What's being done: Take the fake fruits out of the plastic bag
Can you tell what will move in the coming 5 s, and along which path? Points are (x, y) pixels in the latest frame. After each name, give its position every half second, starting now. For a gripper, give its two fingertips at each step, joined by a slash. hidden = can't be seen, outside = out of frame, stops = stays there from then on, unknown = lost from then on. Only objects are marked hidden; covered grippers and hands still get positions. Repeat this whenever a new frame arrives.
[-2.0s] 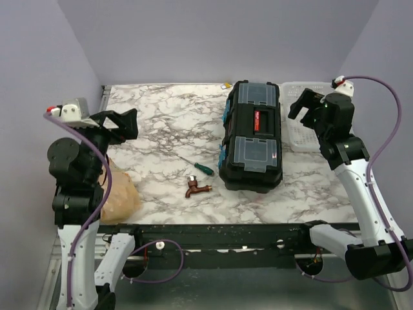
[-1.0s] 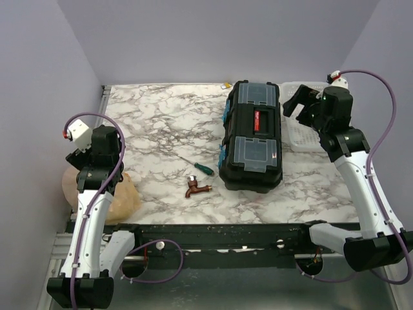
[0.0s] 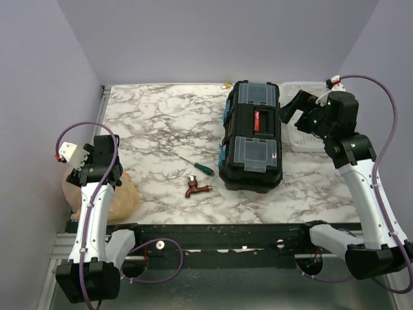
translucent orange plastic bag: (103, 192) (112, 182) (127, 176) (138, 174) (149, 173) (153, 172) (154, 172) (156, 172) (157, 172) stops
robot's left gripper: (86, 183)/(96, 163) (103, 167)/(104, 166) (137, 152)/(137, 152) (152, 159)/(157, 157) (143, 160)/(155, 158) (145, 165)/(154, 163) (148, 166)/(159, 164) (160, 168)/(163, 168) (161, 170)/(168, 170) (167, 171)/(167, 171) (168, 171)/(168, 171)
robot's right gripper: (279, 111)/(299, 119) (265, 114)/(284, 117) (212, 137)/(230, 131) (169, 185)/(186, 169) (163, 174)/(182, 160) (156, 148)/(171, 139) (165, 161)/(171, 158) (173, 172)/(175, 171) (166, 148)/(175, 147) (170, 154)/(178, 154) (175, 146)/(175, 146)

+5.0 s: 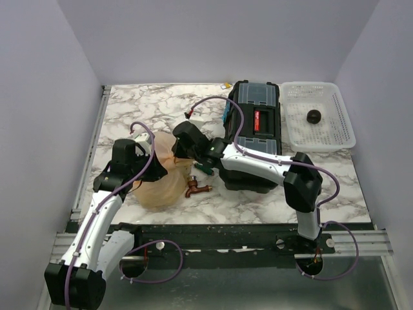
robot's left gripper: (167, 171)/(167, 171) (173, 172)/(173, 172) (178, 175)/(178, 175) (179, 176)/(179, 176) (179, 176)/(179, 176) (163, 164)/(174, 171) (155, 135)/(173, 135) (171, 135)/(185, 137) (177, 143)/(182, 144) (177, 142)/(177, 142) (173, 140)/(173, 140)
robot's right gripper: (174, 148)/(175, 148) (176, 134)/(176, 134) (173, 127)/(175, 127) (178, 127)/(189, 126) (171, 158)/(181, 155) (175, 172)/(183, 169) (179, 165)/(187, 161) (186, 161)/(195, 158) (187, 162)/(196, 158) (168, 177)/(179, 169) (165, 170)/(171, 165)

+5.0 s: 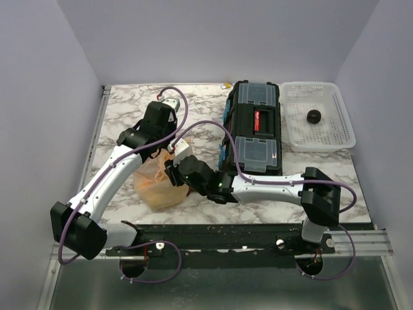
translucent orange plastic bag: (161, 175) (158, 171) (155, 171) (154, 171) (154, 171) (153, 171) (153, 171) (154, 172) (155, 173) (155, 171) (155, 169)
robot's left gripper: (173, 140)/(173, 140) (153, 133)/(153, 133) (146, 131)/(146, 131) (148, 131)/(148, 131) (150, 131)/(150, 131) (148, 131)/(148, 131) (141, 134)/(141, 134) (141, 134)/(141, 134) (138, 134)/(145, 134) (116, 154)/(136, 148) (138, 172)/(152, 167)
robot's right gripper: (165, 170)/(171, 165) (175, 178)/(175, 178) (164, 197)/(164, 197) (160, 191)/(167, 185) (146, 180)/(159, 168) (142, 184)/(142, 184) (160, 217)/(161, 216) (166, 218)/(167, 217) (172, 221)/(174, 218) (167, 199)/(181, 188) (157, 198)/(173, 183)

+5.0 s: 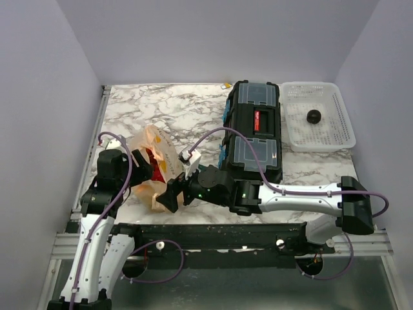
bunch of small red fake fruits: (150, 162) (150, 163) (149, 164) (149, 165) (149, 164) (149, 165) (142, 168) (138, 168) (137, 167) (138, 166) (140, 165)
robot's left gripper: (138, 172)/(152, 167) (147, 172)/(149, 171) (142, 169)/(142, 169) (142, 169)/(142, 169) (143, 169)/(143, 169) (137, 169)/(137, 169) (116, 173)/(116, 173) (111, 176)/(111, 176) (109, 177)/(109, 177) (113, 175)/(113, 175) (118, 173)/(118, 173)
robot's right gripper: (157, 198)/(173, 182) (152, 220)/(160, 203) (167, 232)/(172, 224) (158, 194)/(177, 182) (151, 177)/(174, 171) (176, 169)/(182, 167) (198, 150)/(201, 150) (196, 134)/(200, 133) (193, 121)/(199, 119) (179, 138)/(198, 127) (162, 143)/(173, 131)

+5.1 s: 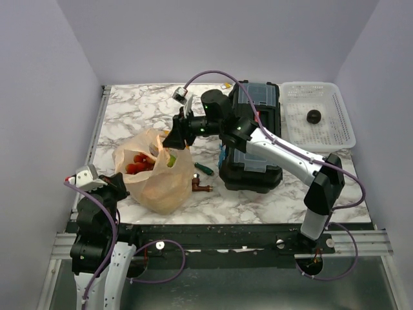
translucent orange plastic bag: (155, 171) (151, 173) (151, 175) (154, 173) (155, 174) (156, 174) (158, 174) stops
red fake apple: hidden (159, 175) (158, 177) (159, 177) (159, 177) (159, 177) hidden (163, 174) hidden (162, 165) (176, 143)
bunch of small red fake fruits: (141, 165) (143, 165) (144, 166) (144, 164) (145, 164) (144, 164) (144, 166) (145, 168) (146, 168) stops
robot's left gripper: (119, 172)/(119, 172) (120, 172)/(120, 172) (123, 171)/(123, 171) (125, 170)/(125, 170) (125, 170)/(125, 170) (128, 170)/(128, 170) (134, 171)/(134, 171) (137, 169)/(137, 169) stops
robot's right gripper: (162, 146)/(165, 141) (183, 197)/(183, 194) (192, 203)/(198, 195) (183, 184)/(195, 167) (172, 181)/(181, 163) (149, 175)/(154, 170) (143, 167)/(158, 157) (150, 185)/(165, 171) (159, 184)/(170, 174) (147, 162)/(162, 152) (154, 157)/(168, 148)

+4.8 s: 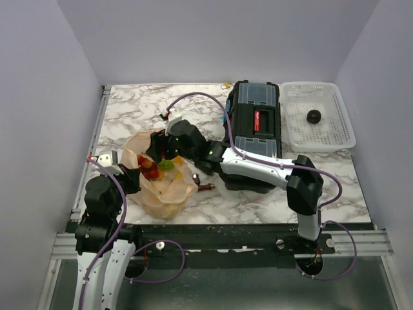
red fake apple: (161, 151) (198, 131) hidden hidden (297, 125) (300, 128) stops
robot's left gripper: (139, 168)/(139, 168) (138, 168)/(138, 168) (139, 168)/(139, 168) (140, 168)/(140, 168) (139, 168)/(139, 168) (139, 167)/(139, 167) (140, 167)/(140, 167) (144, 169)/(144, 169) (146, 170)/(146, 170) (148, 170)/(148, 170) (153, 172)/(153, 172)
robot's right gripper: (148, 152)/(163, 144) (177, 142)/(193, 134) (278, 102)/(298, 108) (306, 108)/(318, 120) (295, 118)/(307, 128) (294, 124)/(310, 135) (297, 100)/(316, 113) (220, 119)/(239, 114) (173, 162)/(182, 154) (157, 178)/(163, 172) (153, 164)/(162, 158)

